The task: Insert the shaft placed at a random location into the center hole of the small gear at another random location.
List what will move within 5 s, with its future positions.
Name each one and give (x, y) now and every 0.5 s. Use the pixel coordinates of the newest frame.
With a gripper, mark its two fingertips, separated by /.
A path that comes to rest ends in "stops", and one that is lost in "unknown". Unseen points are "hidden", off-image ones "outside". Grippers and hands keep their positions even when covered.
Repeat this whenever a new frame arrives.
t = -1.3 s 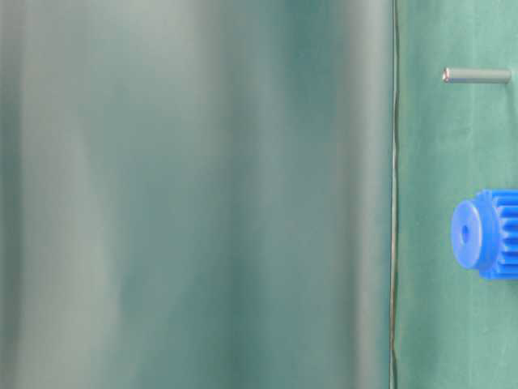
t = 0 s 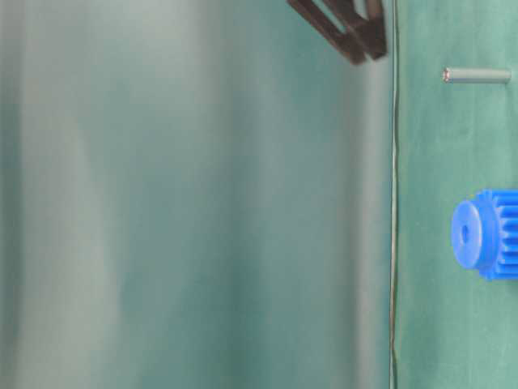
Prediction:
silver metal shaft: (477, 75) (477, 75) (477, 75) (476, 76) (437, 78) (400, 86) (397, 133) (393, 201) (392, 230) (417, 234) (446, 235)
black robot gripper: (359, 61)/(380, 54) (405, 72)/(406, 67) (450, 83)/(433, 80) (446, 83)/(442, 80) (407, 84)/(404, 81) (370, 92)/(368, 89) (366, 139)/(364, 135) (361, 208)/(359, 204) (358, 238)/(356, 234) (383, 241)/(381, 237) (412, 243)/(409, 238)

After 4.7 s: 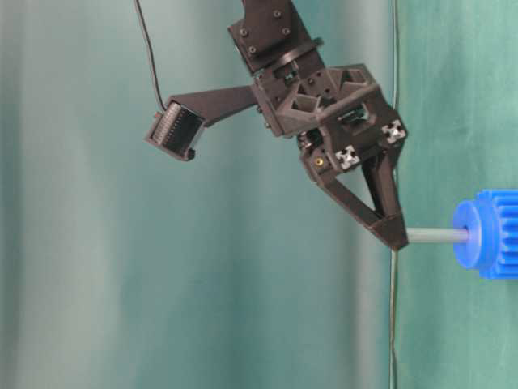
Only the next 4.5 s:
silver metal shaft: (435, 235) (455, 234) (478, 234) (488, 234) stops
black robot gripper: (401, 243)/(398, 238) (421, 243)/(418, 238) (446, 242)/(442, 238) (457, 242)/(453, 237) (460, 241)/(456, 237) (463, 241)/(452, 233) (473, 251)/(440, 229) (394, 255)/(370, 233) (373, 189)/(352, 178) (356, 136)/(338, 134)

